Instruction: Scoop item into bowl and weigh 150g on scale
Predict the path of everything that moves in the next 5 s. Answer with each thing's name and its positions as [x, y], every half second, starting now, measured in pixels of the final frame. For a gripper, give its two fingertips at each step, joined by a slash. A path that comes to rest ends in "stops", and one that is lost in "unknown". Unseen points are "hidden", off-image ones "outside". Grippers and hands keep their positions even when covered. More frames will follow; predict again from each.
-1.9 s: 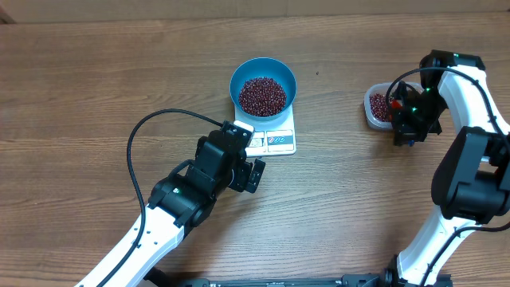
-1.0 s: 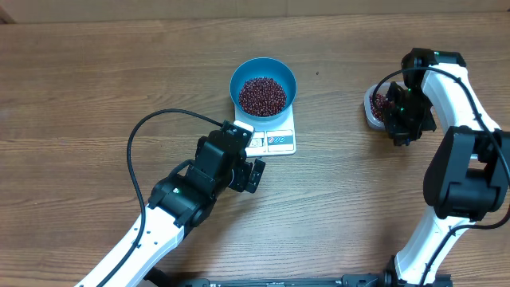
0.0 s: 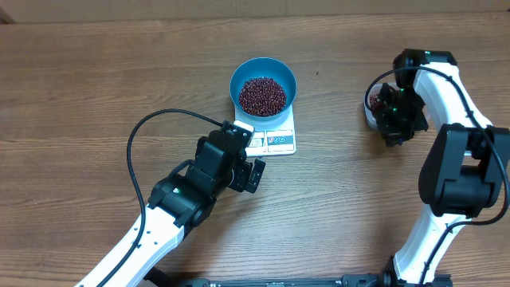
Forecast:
red scoop with blue handle: [385, 112] [383, 112] [381, 112] [391, 104] [404, 95] [370, 86] [306, 77] [283, 79] hidden hidden [420, 62]
robot's right gripper: [389, 146]/[389, 146] [378, 145]/[378, 145] [373, 143]/[373, 143] [378, 134]/[378, 134] [392, 127]/[392, 127] [357, 99]/[357, 99] [303, 103]/[303, 103] [295, 97]/[295, 97] [299, 93]/[299, 93] [309, 95]/[309, 95] [397, 93]/[397, 93]

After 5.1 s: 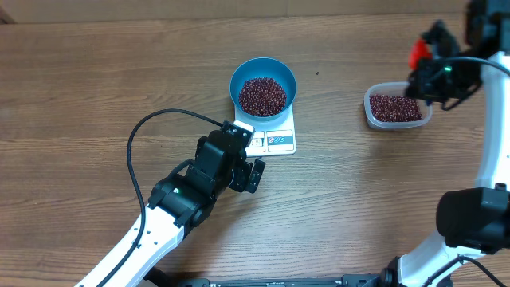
red scoop with blue handle: [420, 62] [428, 87] [422, 97] [398, 107] [387, 112] [386, 115] [386, 115] [388, 115] [389, 116] [389, 116] [398, 116]
robot's right gripper: [410, 95]/[410, 95] [413, 116]/[413, 116] [409, 121]/[410, 121] [390, 132]/[391, 132] [379, 133]/[381, 134] [375, 137]/[385, 141] [376, 129]/[390, 137] [398, 123]/[411, 131] [380, 136]/[392, 150] [375, 129]/[383, 139] [377, 134]/[378, 134]

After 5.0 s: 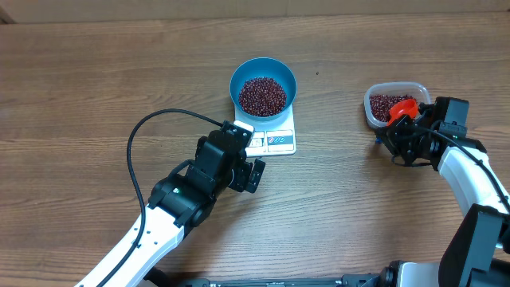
red scoop with blue handle: [398, 116] [412, 98] [427, 88] [421, 96] [415, 97] [407, 102] [400, 106] [388, 110] [383, 112] [380, 111] [380, 106]
robot's right gripper: [377, 134]/[378, 134] [392, 120]/[392, 120] [416, 115]/[416, 115] [419, 124]/[419, 124] [418, 129]/[418, 129] [412, 129]/[412, 129] [413, 135]/[413, 135] [393, 138]/[393, 138] [389, 143]/[389, 143] [375, 140]/[375, 139] [379, 135]/[379, 135]

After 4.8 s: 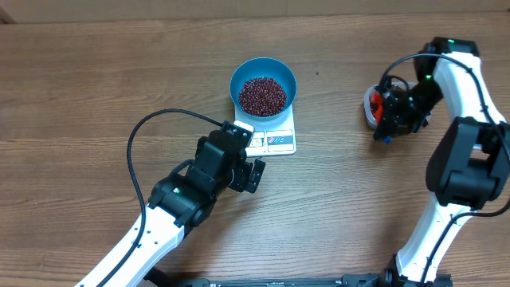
red scoop with blue handle: [379, 111] [382, 98] [381, 89] [369, 85] [325, 75] [290, 60] hidden [348, 34] [401, 72] [391, 106] [388, 115]
robot's right gripper: [376, 138]/[376, 138] [380, 126]/[380, 126] [376, 119]/[376, 119] [362, 118]/[362, 118] [337, 103]/[337, 103] [299, 88]/[299, 88] [313, 86]/[313, 86] [372, 75]/[372, 75] [390, 114]/[390, 114] [387, 138]/[387, 138] [382, 140]/[390, 141]

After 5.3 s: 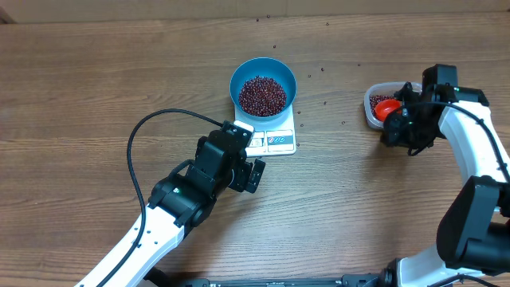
red scoop with blue handle: [388, 116] [389, 116] [390, 116] [390, 116] [390, 116] [390, 116] [394, 116] [396, 114] [398, 112] [410, 102] [422, 92]
robot's right gripper: [383, 140]/[391, 141] [382, 120]/[408, 133] [403, 119]/[431, 147] [390, 141]/[397, 163] [386, 133]/[391, 154] [384, 133]/[387, 147] [385, 133]/[387, 139] [386, 128]/[387, 132] [386, 126]/[386, 126] [402, 109]/[402, 109] [415, 105]/[415, 105]

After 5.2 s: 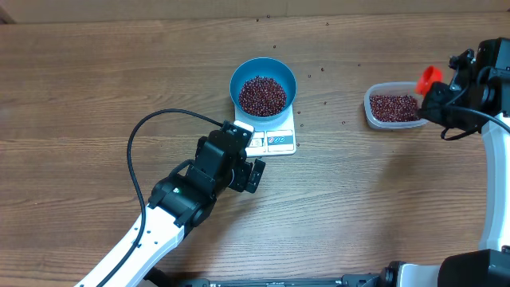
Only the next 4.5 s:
red scoop with blue handle: [427, 88] [424, 89] [406, 99] [403, 101] [388, 106] [389, 113] [394, 113] [400, 104] [389, 97] [382, 92]
robot's right gripper: [426, 109]/[426, 109] [417, 117]/[417, 117] [414, 126]/[414, 126] [410, 130]/[410, 130] [391, 132]/[391, 132] [389, 134]/[390, 134] [398, 133]/[398, 133] [408, 129]/[408, 129] [411, 123]/[411, 123] [374, 113]/[374, 113]

